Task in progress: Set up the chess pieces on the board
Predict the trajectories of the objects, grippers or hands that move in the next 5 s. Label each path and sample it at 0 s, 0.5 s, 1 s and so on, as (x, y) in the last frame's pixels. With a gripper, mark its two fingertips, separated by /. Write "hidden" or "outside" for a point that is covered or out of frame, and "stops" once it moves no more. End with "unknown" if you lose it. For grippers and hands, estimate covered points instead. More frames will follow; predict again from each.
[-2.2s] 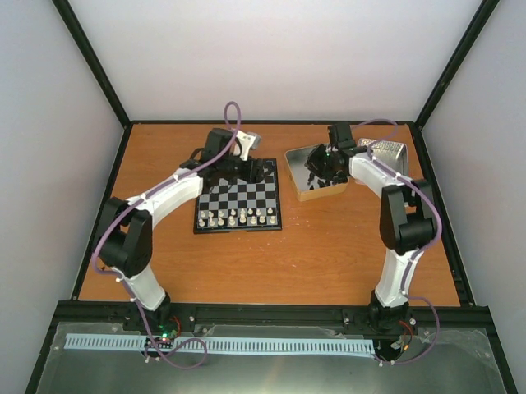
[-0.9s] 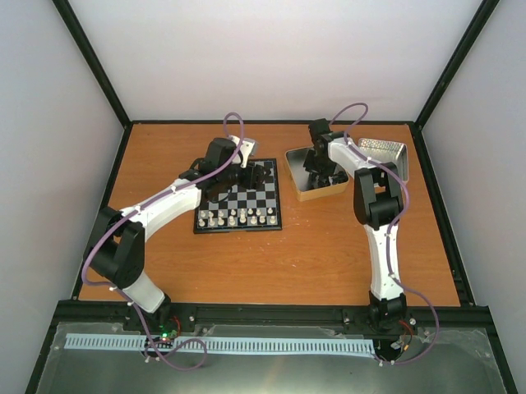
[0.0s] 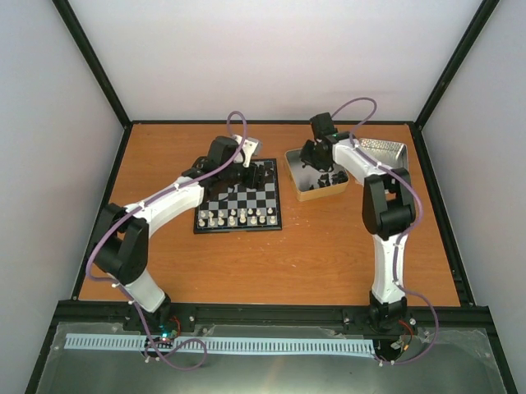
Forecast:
black chess rook: (305, 166) (294, 162) (292, 166) (294, 163) hidden hidden hidden (206, 169) stops
robot's left gripper: (257, 167)/(273, 173) (274, 158)/(287, 164) (290, 164)/(297, 167) (293, 162)/(297, 164) (293, 166)/(294, 166) (256, 170)/(257, 171) (234, 169)/(235, 169) (206, 169)/(208, 169) (207, 165)/(209, 165) (205, 165)/(208, 165) (202, 161)/(212, 161)
robot's right gripper: (306, 161)/(310, 163) (296, 158)/(299, 162) (294, 162)/(296, 166) (295, 160)/(297, 164) (299, 159)/(301, 163) (310, 159)/(314, 162) stops

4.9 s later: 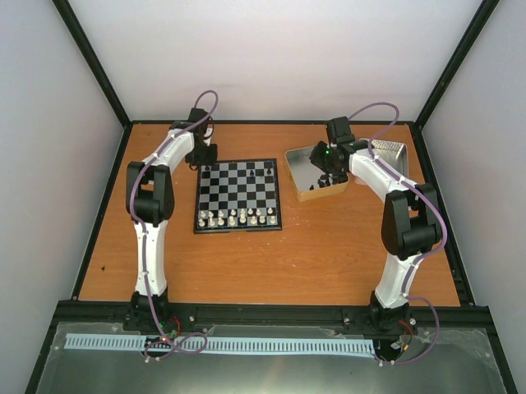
tall black chess piece: hidden hidden hidden (247, 139) (244, 145) (238, 150) (231, 155) hidden hidden hidden hidden
robot's left gripper: (203, 164)/(211, 164) (203, 145)/(217, 145) (233, 121)/(243, 119) (238, 136)/(243, 134) (241, 145)/(244, 141) (242, 145)/(243, 144) (232, 148)/(234, 147) (240, 158)/(243, 158) (241, 156)/(243, 156) (241, 159)/(244, 159) (236, 161)/(246, 162)
robot's right gripper: (314, 160)/(318, 163) (305, 151)/(309, 153) (258, 145)/(262, 143) (246, 149)/(250, 144) (242, 157)/(246, 152) (242, 160)/(248, 151) (252, 167)/(267, 152) (285, 157)/(304, 153) stops

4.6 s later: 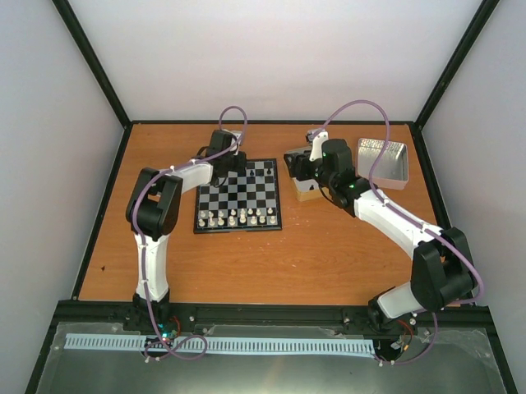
robot's left gripper: (241, 159)/(244, 159) (235, 160)/(247, 162) (209, 137)/(227, 139) (212, 162)/(229, 162) (214, 163)/(230, 163) (215, 165)/(231, 165) (217, 165)/(233, 165) (226, 168)/(240, 168) (230, 170)/(244, 171) stops
robot's right gripper: (286, 156)/(304, 153) (287, 153)/(306, 151) (307, 153)/(324, 157) (318, 164)/(333, 168) (318, 175)/(330, 179) (320, 172)/(328, 175) (320, 170)/(323, 171) (314, 164)/(317, 166) (314, 169)/(325, 173) (311, 170)/(320, 174) (313, 169)/(319, 172)

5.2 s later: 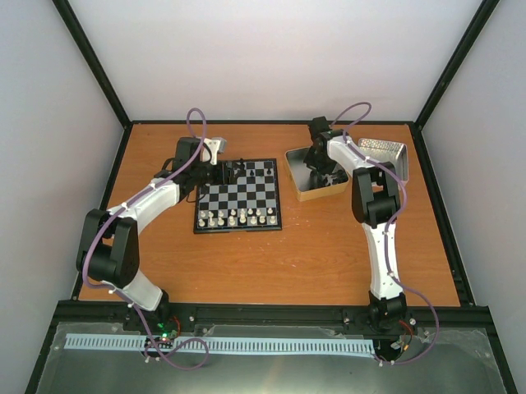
small black chess piece: (314, 176) (312, 175) (312, 175) (311, 175) (309, 173) (299, 165) (288, 163) (284, 160) (283, 158) (282, 159) (280, 162)
robot's left gripper: (230, 169)/(244, 170) (230, 169)/(244, 170) (230, 169)/(244, 170) (230, 168)/(244, 169) (230, 169)/(245, 170) (257, 166)/(270, 168) (277, 166)/(286, 168) (280, 162)/(285, 162) (282, 162)/(285, 162) (282, 163)/(285, 163) (279, 167)/(280, 167)
robot's right gripper: (313, 169)/(319, 171) (313, 170)/(317, 171) (311, 170)/(320, 173) (309, 171)/(315, 174) (308, 170)/(311, 171) (302, 159)/(305, 162) (290, 159)/(292, 162) (285, 157)/(286, 161) (283, 154)/(284, 157) (282, 156)/(283, 159) (280, 154)/(285, 163)

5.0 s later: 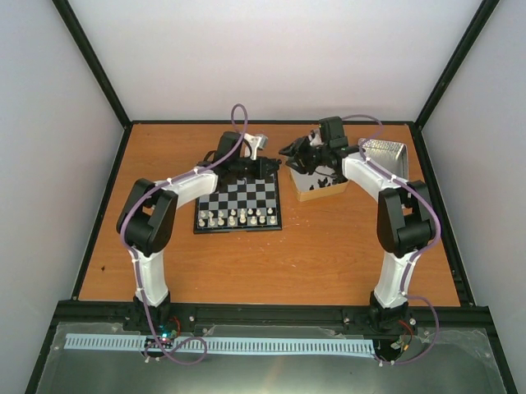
robot's left gripper: (278, 168)/(279, 168) (236, 175)/(237, 176) (219, 173)/(220, 173) (214, 169)/(215, 169) (213, 174)/(214, 174) stops
robot's right gripper: (280, 152)/(286, 162) (291, 150)/(301, 160) (296, 156)/(306, 164) (299, 156)/(309, 164) (299, 157)/(309, 165) stops

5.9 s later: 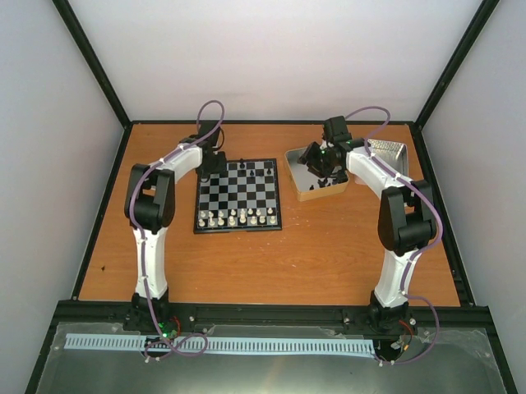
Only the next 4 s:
small black chess piece: hidden hidden (238, 171) (242, 170) (241, 169) (241, 148) (238, 130) (240, 128) (242, 128)
robot's left gripper: (214, 170)/(217, 170) (218, 188)/(221, 188) (238, 172)/(240, 173) (242, 173)/(243, 174) (240, 171)/(243, 174) (232, 146)/(243, 151) (228, 134)/(238, 134) (238, 131)/(242, 131) (241, 130)/(241, 131)
robot's right gripper: (299, 161)/(308, 169) (273, 160)/(286, 166) (242, 169)/(253, 171) (241, 169)/(246, 170) (241, 169)/(242, 170) (242, 144)/(244, 147) (243, 123)/(243, 127) stops

